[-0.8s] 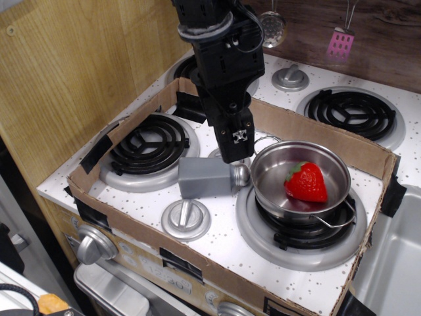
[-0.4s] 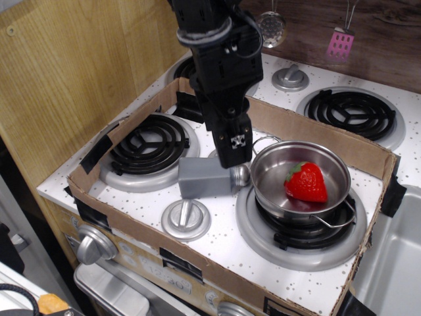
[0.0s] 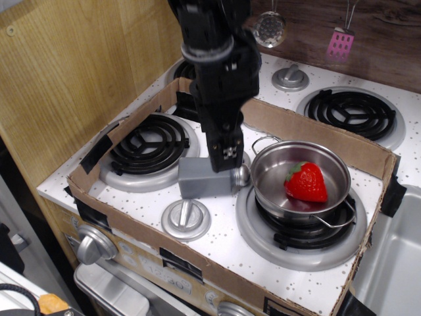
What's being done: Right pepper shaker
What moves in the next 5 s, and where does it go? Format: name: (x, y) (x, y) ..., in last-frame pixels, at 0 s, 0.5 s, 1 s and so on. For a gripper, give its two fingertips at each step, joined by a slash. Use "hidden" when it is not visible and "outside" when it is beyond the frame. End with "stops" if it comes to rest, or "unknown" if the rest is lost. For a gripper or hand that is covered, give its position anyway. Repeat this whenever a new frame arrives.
gray pepper shaker with silver cap: (212, 177) (212, 177) (212, 177) (212, 177) (214, 173) (217, 163) (210, 146) (202, 129) (182, 117) (164, 114) (164, 116)
black robot gripper: (227, 169)/(231, 142) (224, 187)/(229, 156) (216, 196)/(222, 164) (210, 200)/(217, 169) (214, 190)/(218, 164) (218, 175)/(217, 154) (211, 160)/(210, 138) (200, 145)/(202, 122) (182, 132)/(185, 111) (167, 130)/(170, 108) (172, 141)/(172, 105)

